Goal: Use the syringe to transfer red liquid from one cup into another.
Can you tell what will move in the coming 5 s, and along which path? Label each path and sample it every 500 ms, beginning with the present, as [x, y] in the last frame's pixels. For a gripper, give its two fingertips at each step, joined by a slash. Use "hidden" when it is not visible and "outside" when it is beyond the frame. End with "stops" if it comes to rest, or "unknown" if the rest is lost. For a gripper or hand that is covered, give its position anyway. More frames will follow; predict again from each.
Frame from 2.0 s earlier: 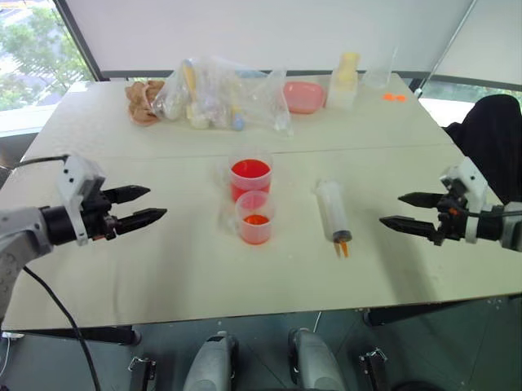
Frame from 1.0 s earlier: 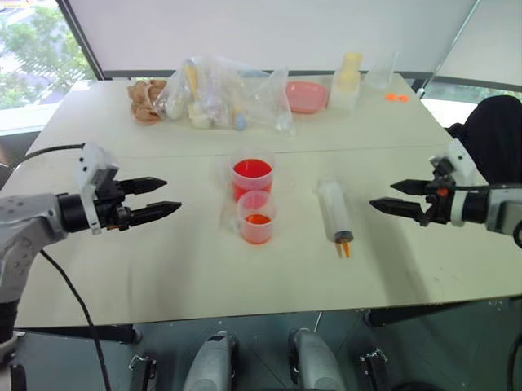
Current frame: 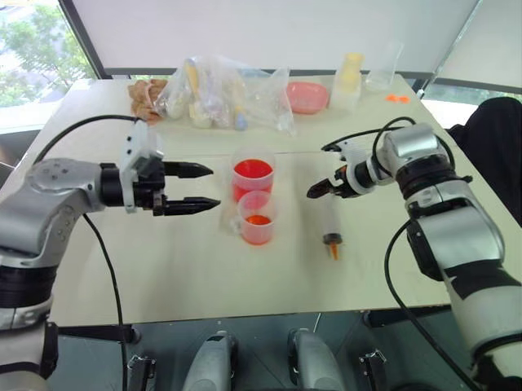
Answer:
clear syringe with orange tip: [328, 213] [338, 216] [349, 222] [356, 222] [332, 173] [275, 101] [242, 106] [237, 106] [237, 105] [234, 106] [230, 108]
left gripper: [214, 172]/[221, 202] [212, 165]/[221, 194] [213, 160]/[222, 189] [215, 159]/[224, 187] [200, 130]/[212, 157] [186, 71]/[201, 98] [201, 30]/[217, 61] [216, 37]/[233, 69] [219, 30]/[237, 66] [215, 42]/[228, 68] [210, 55]/[219, 70]
right gripper: [316, 191]/[307, 195] [325, 196]/[317, 203] [333, 203]/[324, 210] [340, 209]/[331, 217] [328, 158]/[311, 172] [284, 83]/[256, 102] [251, 90]/[224, 103] [246, 91]/[219, 102] [247, 90]/[220, 99] [243, 91]/[216, 100] [238, 92]/[211, 101]

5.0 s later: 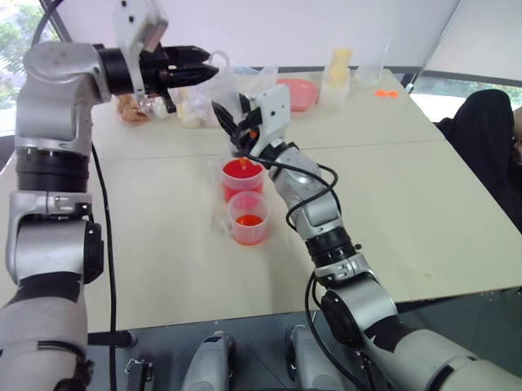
clear syringe with orange tip: [230, 108] [229, 113] [229, 123] [234, 128] [243, 125] [244, 120] [237, 121] [249, 104] [254, 108] [252, 132] [249, 139]
left gripper: [210, 55]/[219, 70] [223, 56]/[226, 72] [228, 70]/[227, 81] [234, 77]/[232, 87] [245, 72]/[243, 83] [245, 58]/[242, 69] [214, 19]/[236, 70] [167, 66]/[191, 92] [169, 93]/[193, 114] [193, 68]/[216, 95] [220, 30]/[241, 65]
right gripper: [238, 92]/[211, 101] [238, 101]/[211, 108] [239, 110]/[212, 117] [244, 116]/[217, 122] [254, 115]/[228, 119] [255, 113]/[230, 117] [248, 116]/[223, 122] [260, 101]/[234, 106] [267, 105]/[237, 108] [265, 128]/[234, 130] [261, 136]/[231, 139]

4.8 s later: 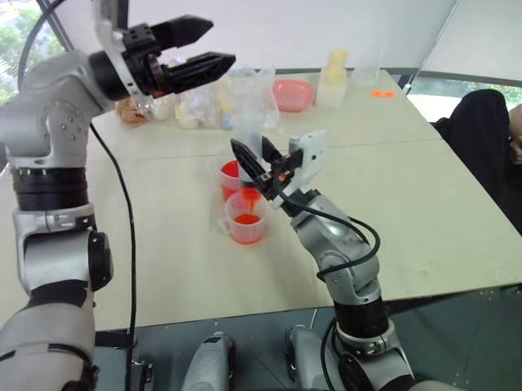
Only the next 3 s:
clear syringe with orange tip: [249, 138] [250, 139] [252, 138] [243, 145] [243, 159] [272, 117] [309, 73]
left gripper: [214, 24]/[236, 58] [229, 40]/[248, 75] [250, 72]/[251, 83] [244, 77]/[245, 89] [244, 102]/[245, 112] [222, 80]/[233, 100] [206, 99]/[220, 125]
right gripper: [261, 135]/[231, 138] [262, 137]/[231, 141] [263, 137]/[234, 141] [256, 139]/[227, 145] [254, 143]/[225, 149] [286, 102]/[256, 101] [326, 56]/[296, 48]

